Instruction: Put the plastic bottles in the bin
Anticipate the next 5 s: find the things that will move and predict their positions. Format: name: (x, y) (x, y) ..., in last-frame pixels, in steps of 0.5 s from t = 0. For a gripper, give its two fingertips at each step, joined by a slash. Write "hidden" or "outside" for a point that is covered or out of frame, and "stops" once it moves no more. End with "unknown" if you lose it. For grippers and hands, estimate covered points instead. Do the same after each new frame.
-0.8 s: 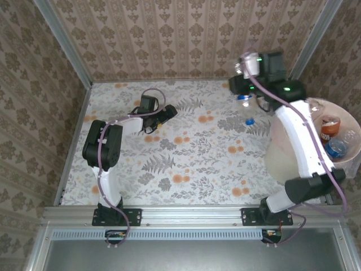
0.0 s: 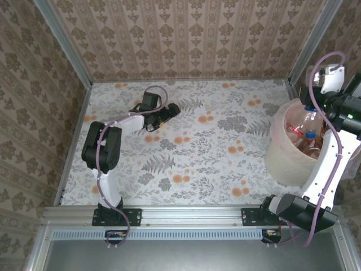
clear plastic bottle with blue label: (311, 104) (313, 120) (305, 122) (307, 125) (308, 131) hidden hidden hidden hidden (309, 126) (311, 126)
robot's left gripper: (164, 122)/(178, 113) (164, 119)/(180, 111) (165, 118)/(182, 111) (165, 120)/(181, 113) (165, 120)/(181, 113) (165, 121)/(181, 114) (163, 120)/(180, 112) (154, 114)/(171, 107) (122, 117)/(140, 107) (84, 140)/(104, 127) (92, 140)/(112, 133)
robot's right gripper: (305, 89)/(318, 88) (299, 111)/(313, 107) (296, 100)/(319, 96) (302, 91)/(315, 91) (304, 103)/(318, 104) (302, 108)/(314, 110) (299, 102)/(311, 103) (287, 92)/(307, 92) (241, 88)/(259, 81) (222, 116)/(241, 109) (237, 125)/(256, 123)

